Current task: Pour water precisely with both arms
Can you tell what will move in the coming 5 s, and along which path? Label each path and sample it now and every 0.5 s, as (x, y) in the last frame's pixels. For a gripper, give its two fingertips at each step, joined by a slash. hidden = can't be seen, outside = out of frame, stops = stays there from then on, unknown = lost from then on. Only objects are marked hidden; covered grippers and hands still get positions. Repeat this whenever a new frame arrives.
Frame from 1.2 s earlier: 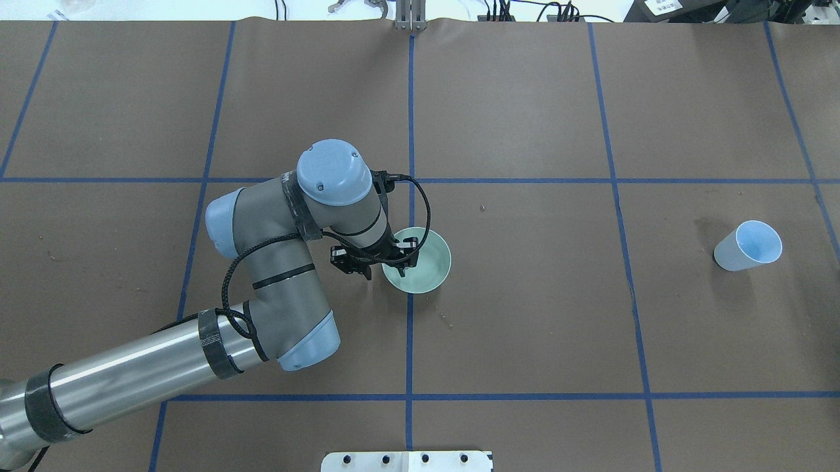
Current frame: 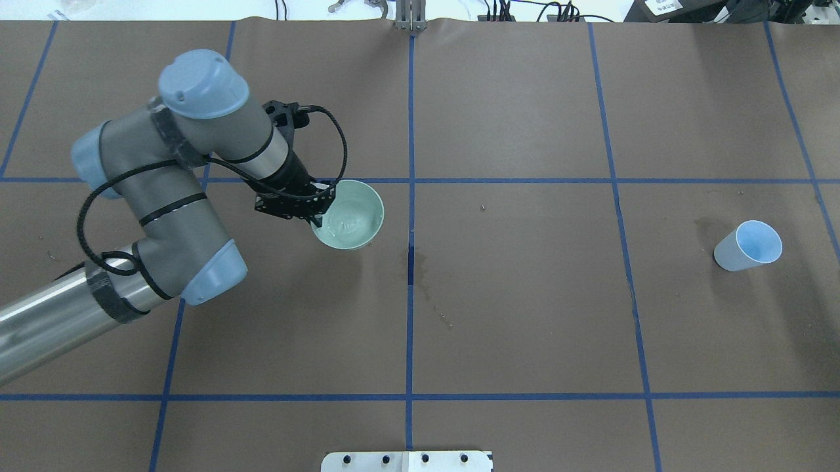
pale green bowl: (348, 214) (223, 215) (123, 219) (89, 226) (79, 227) stops
robot's left gripper: (316, 222)/(317, 222) (190, 208)/(191, 208) (93, 218)/(95, 218) (60, 223)/(61, 223) (49, 227)/(52, 228) (19, 214)/(51, 218) outside/(5, 171) outside outside outside outside

